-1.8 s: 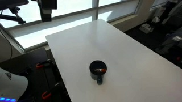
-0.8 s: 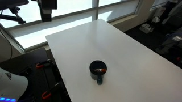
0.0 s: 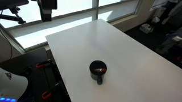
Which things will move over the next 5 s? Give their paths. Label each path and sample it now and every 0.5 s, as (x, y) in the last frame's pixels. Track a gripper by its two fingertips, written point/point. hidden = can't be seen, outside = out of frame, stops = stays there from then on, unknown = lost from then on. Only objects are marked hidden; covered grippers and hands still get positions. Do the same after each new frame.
gripper: (48, 20)/(36, 1) (48, 20)/(36, 2) (58, 30)/(46, 10) (63, 32)/(50, 11) (72, 33)/(59, 14) (85, 30)/(72, 14) (90, 34)/(77, 18) (100, 38)/(87, 23) (102, 42)/(89, 26) (107, 45)/(95, 29) (107, 50)/(95, 34)

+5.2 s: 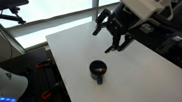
gripper: (106, 52)/(95, 36) (106, 53)/(95, 37) (107, 60)/(97, 44) (109, 63)/(99, 47) (108, 64)/(99, 49) (110, 64)/(101, 50) (109, 67)/(100, 52) (107, 71)/(99, 57) (107, 72)/(99, 57) (106, 76)/(99, 62) (106, 77)/(99, 62)

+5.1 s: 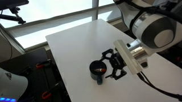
dark teal mug: (98, 71) (98, 71) (98, 71) (98, 70) (98, 69) (98, 69) (98, 69) (99, 69) (101, 67) stops
marker with orange cap: (100, 70) (100, 70) (100, 70) (100, 67) (100, 66) (101, 67) (101, 67) (101, 67) (101, 67) (102, 66) (103, 66)
gripper: (106, 77)/(99, 63) (104, 78)/(98, 65) (104, 78)/(98, 65) (102, 75)/(100, 70) (102, 74)/(101, 71) (104, 76)/(100, 68) (109, 77)/(102, 64) (108, 74)/(103, 65) (106, 71)/(104, 69) (108, 74)/(104, 65) (112, 72)/(104, 59)

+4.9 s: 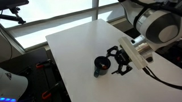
dark teal mug: (102, 66) (102, 66) (102, 66) (102, 66) (102, 66) (102, 66) (101, 66) (101, 66) (101, 69) (102, 71) (102, 71)
marker with orange cap: (103, 66) (103, 66) (103, 66) (102, 66) (102, 66) (102, 66) (100, 66) (99, 65) (101, 69) (101, 71) (100, 71)
gripper: (112, 73)/(104, 60) (110, 69)/(103, 57) (107, 69)/(101, 57) (105, 70)/(99, 60) (104, 70)/(99, 61) (103, 70)/(99, 62) (101, 67)/(100, 65) (101, 68)/(100, 65) (103, 71)/(98, 61) (104, 73)/(98, 60) (103, 73)/(98, 61)

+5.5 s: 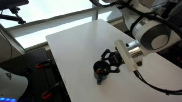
marker with orange cap: (99, 71) (102, 72) (102, 72) (103, 73) (103, 73) (103, 73) (102, 73) (101, 72) stops
gripper: (100, 70)/(98, 64) (99, 67)/(99, 66) (103, 71)/(99, 62) (108, 73)/(102, 60) (107, 73)/(101, 60) (105, 73)/(100, 60) (104, 73)/(100, 60) (102, 70)/(100, 65) (103, 72)/(100, 63) (102, 70)/(100, 65) (101, 70)/(100, 65)

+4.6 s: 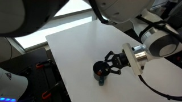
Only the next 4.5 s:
gripper: (102, 70)/(100, 65) (101, 70)/(100, 66) (102, 71)/(101, 65) (109, 70)/(104, 58) (110, 63)/(104, 49) (98, 65)/(93, 49) (98, 63)/(93, 47) (101, 64)/(91, 52) (95, 70)/(86, 59) (98, 74)/(88, 62)

